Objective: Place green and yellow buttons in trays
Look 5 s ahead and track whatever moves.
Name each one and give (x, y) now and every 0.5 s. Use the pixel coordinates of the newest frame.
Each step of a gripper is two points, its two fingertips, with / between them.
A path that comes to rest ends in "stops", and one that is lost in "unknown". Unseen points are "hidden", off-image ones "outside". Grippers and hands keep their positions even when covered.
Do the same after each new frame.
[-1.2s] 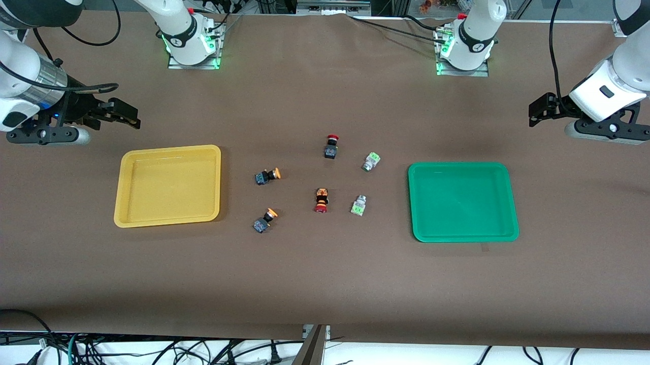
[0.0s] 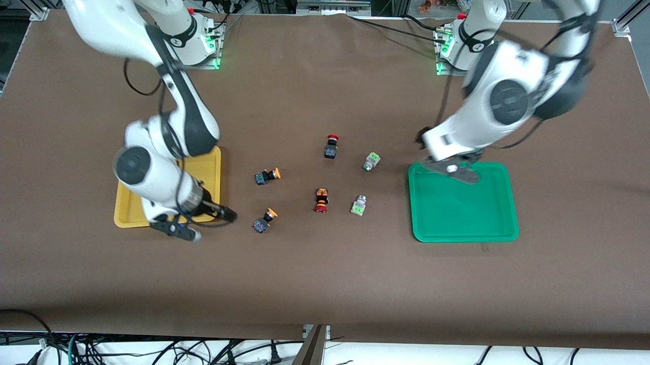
yellow button with black body: (265, 220) (265, 220) (265, 220) (261, 216) (214, 204) hidden hidden hidden (187, 189) hidden (187, 189)
yellow button with black body: (267, 175) (267, 175) (267, 175) (267, 175) (267, 175) (267, 175) (267, 175) (267, 175) (267, 175) (245, 174) (173, 181)
green and white button: (372, 161) hidden hidden hidden hidden hidden hidden (440, 197) stops
robot's left gripper: (424, 147)/(455, 158) (367, 159)/(392, 170) (360, 152)/(382, 162) (369, 159)/(379, 164) (418, 175)/(430, 178) (431, 191)/(448, 196) (407, 187)/(436, 194) (351, 198)/(377, 207) (348, 200)/(371, 209) (362, 209)/(373, 213) (443, 206)/(455, 211)
robot's right gripper: (204, 210)/(231, 219) (246, 227)/(265, 243) (255, 219)/(272, 236) (259, 216)/(269, 225) (216, 207)/(227, 212) (179, 190)/(192, 194) (213, 177)/(232, 190) (248, 171)/(263, 188) (256, 169)/(269, 184) (240, 173)/(248, 180) (172, 180)/(183, 184)

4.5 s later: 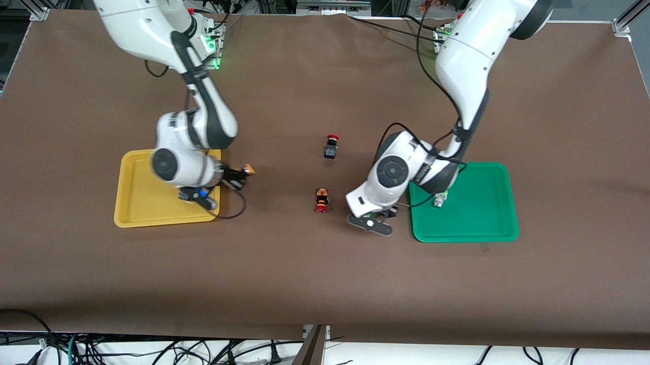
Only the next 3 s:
yellow button with black body: (242, 173) (172, 182) (167, 183) stops
robot's left gripper: (365, 210)/(376, 214) (449, 206)/(462, 211) (468, 206)/(481, 212) (490, 189)/(522, 202) (540, 150)/(586, 152) (543, 128)/(584, 125) (541, 129)/(583, 129)
robot's right gripper: (234, 173)/(243, 180) (169, 180)/(181, 184) (153, 183)/(174, 187) (150, 179)/(177, 185) (113, 127)/(147, 130) (89, 119)/(126, 122) (88, 122)/(125, 123)

